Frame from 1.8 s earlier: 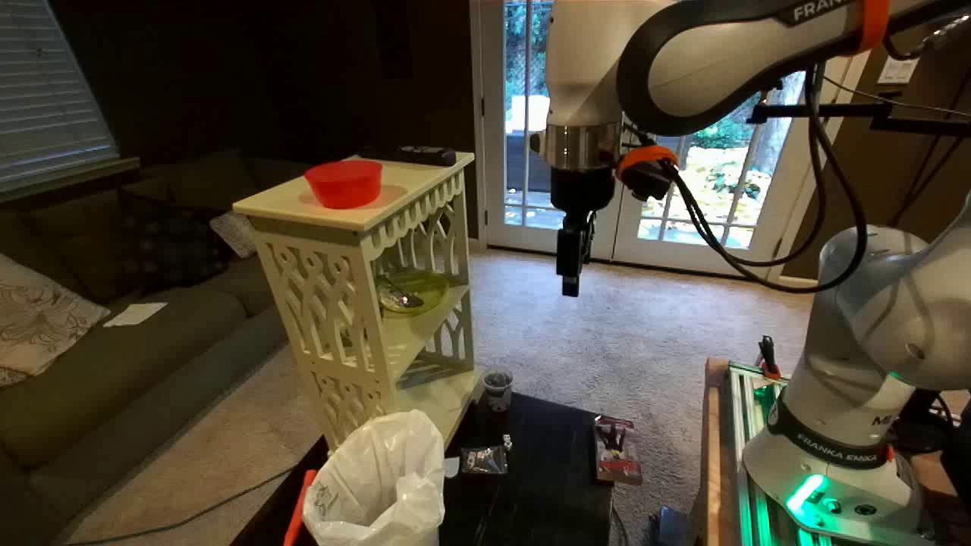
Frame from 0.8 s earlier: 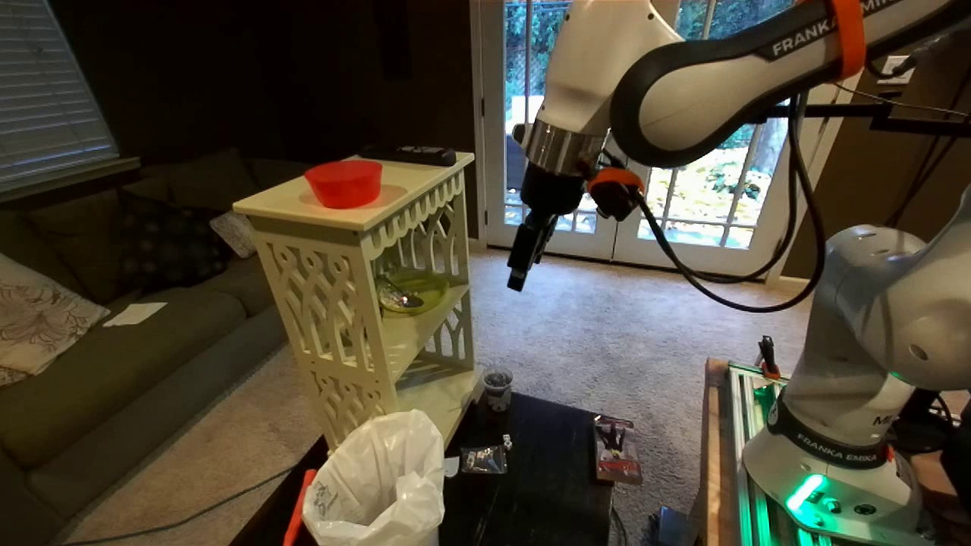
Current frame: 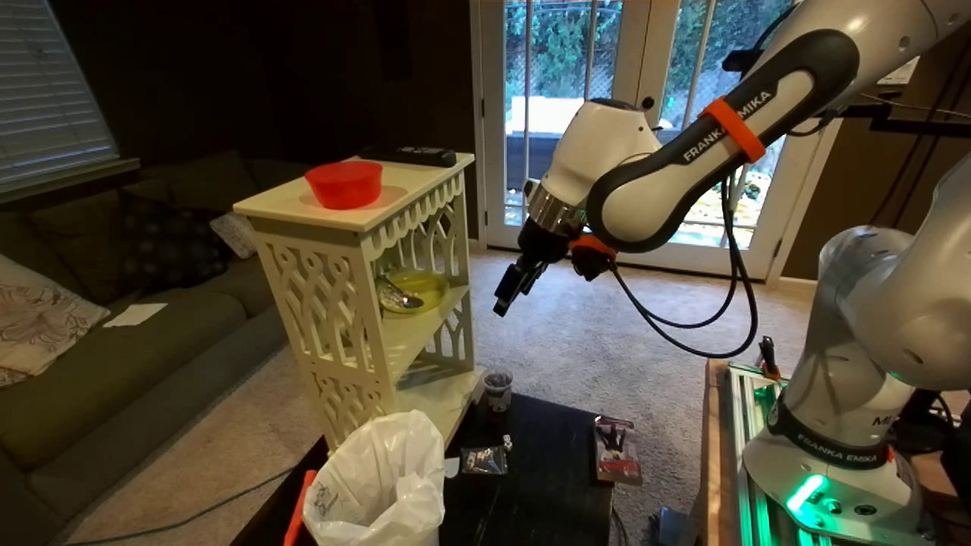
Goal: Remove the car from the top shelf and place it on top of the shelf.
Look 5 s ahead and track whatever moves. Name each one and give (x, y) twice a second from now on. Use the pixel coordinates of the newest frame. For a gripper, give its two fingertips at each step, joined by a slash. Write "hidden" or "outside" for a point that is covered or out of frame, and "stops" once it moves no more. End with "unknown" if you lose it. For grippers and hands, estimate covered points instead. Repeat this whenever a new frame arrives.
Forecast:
gripper: (521, 291)/(499, 311) (489, 257)/(468, 276) (485, 298)/(467, 323) (478, 291)/(459, 315) (443, 280)/(423, 304) (417, 289)/(399, 314) (415, 306)/(399, 333) (407, 311)/(390, 337) (398, 305)/(381, 331) (390, 306)/(374, 330) (386, 312)/(371, 333)

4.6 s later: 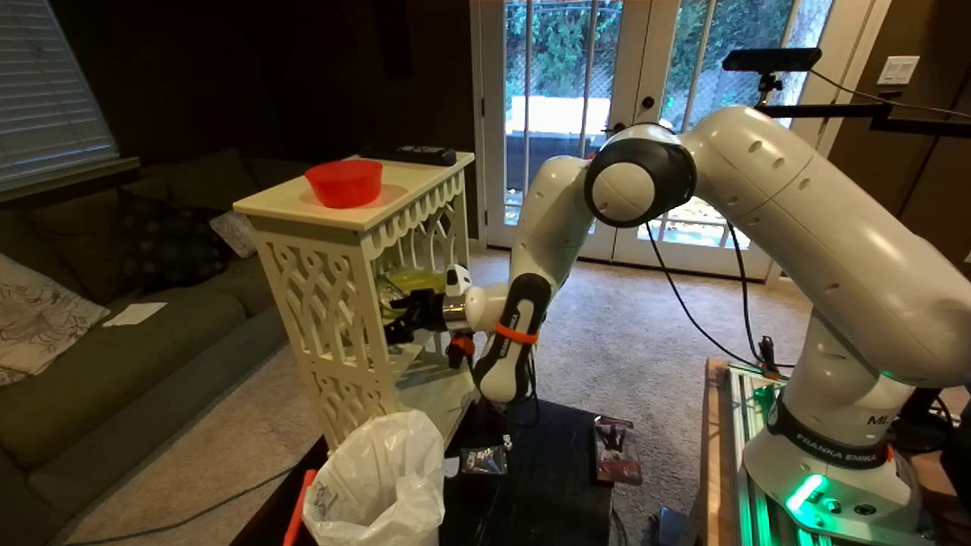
green and black toy car: (358, 335) (358, 335) (358, 335) (366, 329) (379, 297) (413, 293) (461, 317) (462, 282) (473, 241) (491, 201) (498, 156)
gripper: (390, 306)/(373, 330) (385, 313)/(371, 334) (378, 318)/(369, 330) (378, 319)/(372, 328) (393, 300)/(387, 308) (433, 283)/(427, 292) (474, 310)/(470, 320) (479, 282)/(476, 292) (484, 233)/(478, 242) (506, 202)/(498, 208) (527, 140)/(516, 144)

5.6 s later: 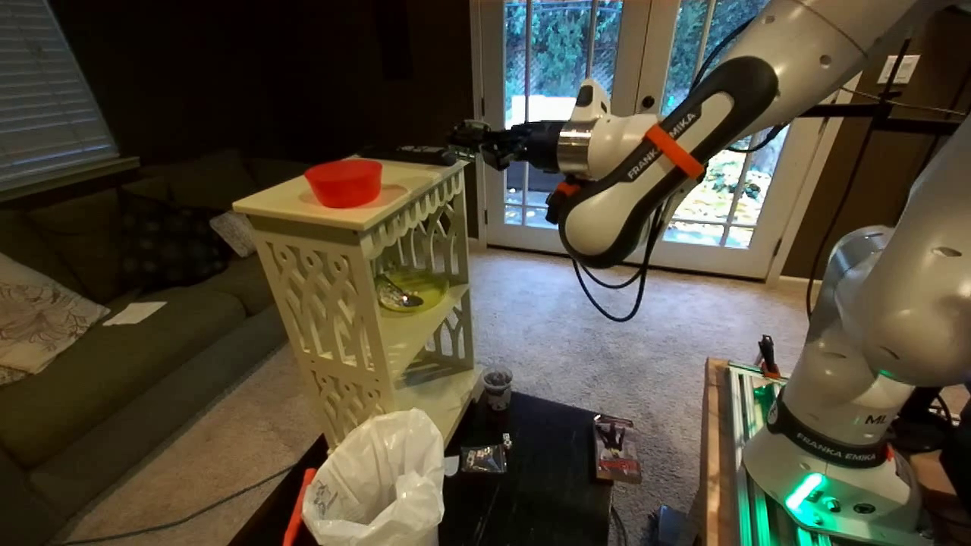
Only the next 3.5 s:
green and black toy car: (466, 140) (448, 120) (426, 117) (404, 100) (393, 117) (383, 136) (373, 154) (363, 165)
gripper: (482, 137)/(472, 144) (467, 112)/(456, 121) (444, 110)/(434, 119) (421, 88)/(411, 97) (416, 101)/(407, 110) (411, 138)/(402, 146) (392, 141)/(383, 148) (387, 149)/(378, 158)

